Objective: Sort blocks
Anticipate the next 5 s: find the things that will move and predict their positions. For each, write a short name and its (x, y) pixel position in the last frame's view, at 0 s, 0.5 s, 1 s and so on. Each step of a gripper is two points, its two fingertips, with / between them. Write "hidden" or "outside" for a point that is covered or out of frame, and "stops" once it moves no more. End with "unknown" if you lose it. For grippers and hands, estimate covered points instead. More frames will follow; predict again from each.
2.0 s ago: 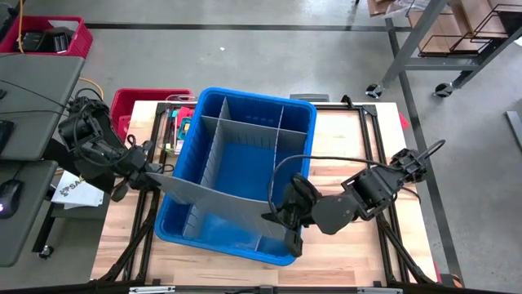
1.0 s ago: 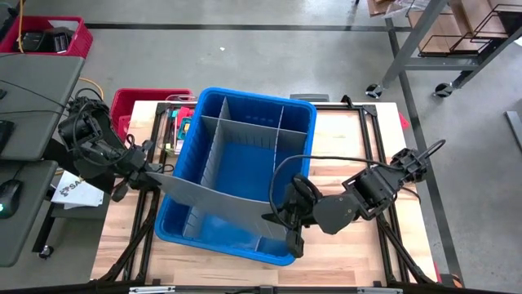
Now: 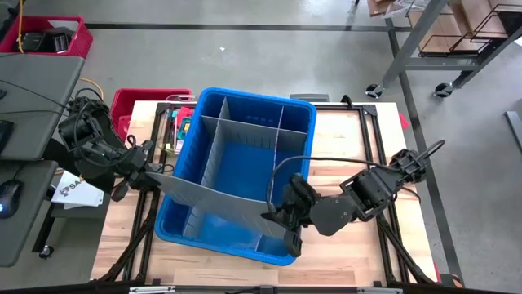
robot's right gripper: (263, 217)/(263, 217) (261, 223)/(261, 223) (268, 225)/(268, 225) (271, 226)/(271, 226) (273, 227)/(273, 227) (275, 228)/(275, 228) (274, 233)/(274, 233) (274, 231)/(274, 231) (270, 231)/(270, 231) (273, 230)/(273, 230) (276, 239)/(276, 239)

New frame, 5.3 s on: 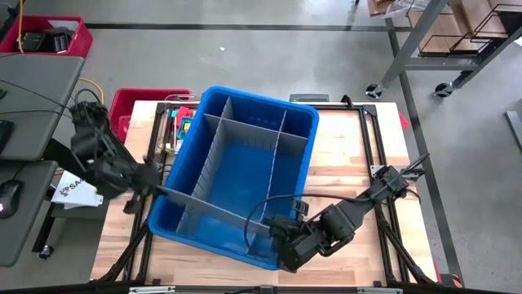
blue plastic bin: (237, 176) (239, 178) (240, 182) (242, 186) (244, 187) (245, 189) stops
grey slotted divider: (219, 216) (223, 218) (222, 219) (223, 221) (227, 217) (231, 218) (235, 221) (239, 225) (241, 219) stops
robot's left gripper: (165, 196)/(165, 196) (170, 200)/(169, 200) (172, 199)/(172, 199) (179, 196)/(178, 196) (184, 196)/(184, 196) (185, 193)/(185, 193) (178, 200)/(178, 200) (181, 220)/(181, 220) (183, 209)/(183, 209) (180, 209)/(180, 209) (178, 216)/(178, 216)
robot's right gripper: (280, 239)/(280, 239) (281, 238)/(281, 238) (280, 242)/(280, 242) (281, 248)/(281, 248) (285, 247)/(285, 247) (285, 243)/(285, 243) (288, 223)/(288, 223) (292, 214)/(292, 214) (290, 216)/(290, 216) (294, 210)/(294, 210) (290, 210)/(290, 210)

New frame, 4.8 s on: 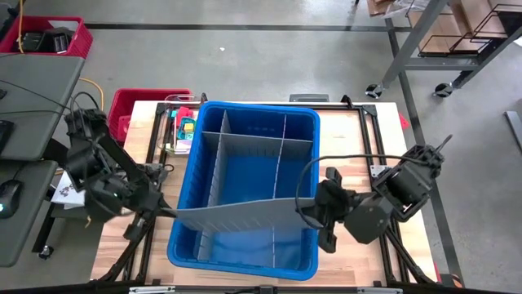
grey slotted divider: (245, 216) (240, 218) (239, 220) (238, 220) (237, 220) (234, 222) (231, 226) (230, 228) (230, 227) stops
robot's left gripper: (179, 215)/(179, 215) (174, 206)/(174, 206) (174, 210)/(174, 210) (173, 211)/(173, 211) (169, 209)/(169, 209) (170, 200)/(170, 200) (170, 207)/(170, 207) (174, 205)/(174, 205) (169, 207)/(169, 207) (166, 206)/(166, 206) (164, 203)/(164, 203)
robot's right gripper: (294, 205)/(294, 205) (287, 214)/(287, 214) (287, 214)/(287, 214) (286, 214)/(286, 214) (281, 223)/(281, 223) (285, 227)/(285, 227) (283, 237)/(283, 237) (282, 239)/(282, 239) (276, 235)/(276, 235) stops

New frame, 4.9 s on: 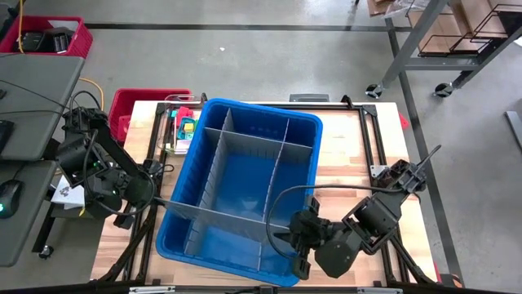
robot's right gripper: (275, 233)/(275, 233) (277, 240)/(277, 240) (275, 249)/(275, 249) (275, 248)/(275, 248) (269, 242)/(269, 242) (275, 242)/(275, 242) (276, 242)/(276, 242) (264, 244)/(264, 244) (263, 234)/(263, 234) (267, 231)/(267, 231) (273, 227)/(273, 227)

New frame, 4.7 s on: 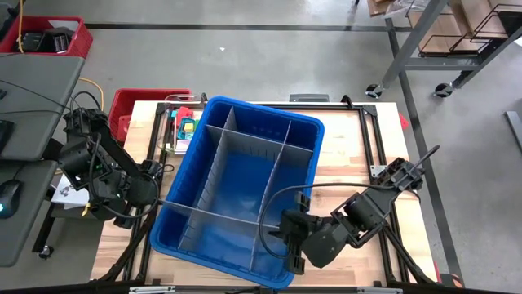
robot's left gripper: (162, 203)/(162, 203) (162, 203)/(162, 203) (162, 202)/(162, 202) (164, 203)/(164, 203) (165, 200)/(163, 206) (169, 179)/(164, 195) (174, 165)/(170, 181) (173, 138)/(173, 138) (172, 121)/(172, 121) stops
robot's right gripper: (269, 230)/(269, 230) (276, 227)/(276, 227) (274, 235)/(274, 235) (281, 236)/(281, 236) (281, 245)/(282, 242) (276, 243)/(278, 231) (272, 237)/(273, 228) outside outside (288, 279)/(288, 279) (292, 255)/(292, 255)

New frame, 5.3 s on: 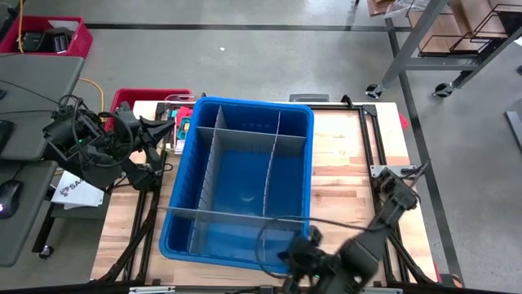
robot's left gripper: (175, 122)/(175, 122) (184, 150)/(184, 150) (183, 149)/(183, 149) (190, 167)/(190, 167) (194, 169)/(194, 169) (194, 166)/(194, 166) (193, 166)/(193, 166) (193, 168)/(193, 168) (210, 189)/(210, 189) (217, 217)/(217, 217) (220, 213)/(220, 213)
robot's right gripper: (278, 254)/(278, 254) (250, 245)/(250, 245) (252, 159)/(252, 159) (243, 163)/(243, 163) (250, 187)/(250, 187) (268, 195)/(268, 195) (242, 173)/(242, 173) (250, 154)/(250, 154) (268, 159)/(268, 159) (294, 181)/(294, 181) (295, 183)/(295, 183)

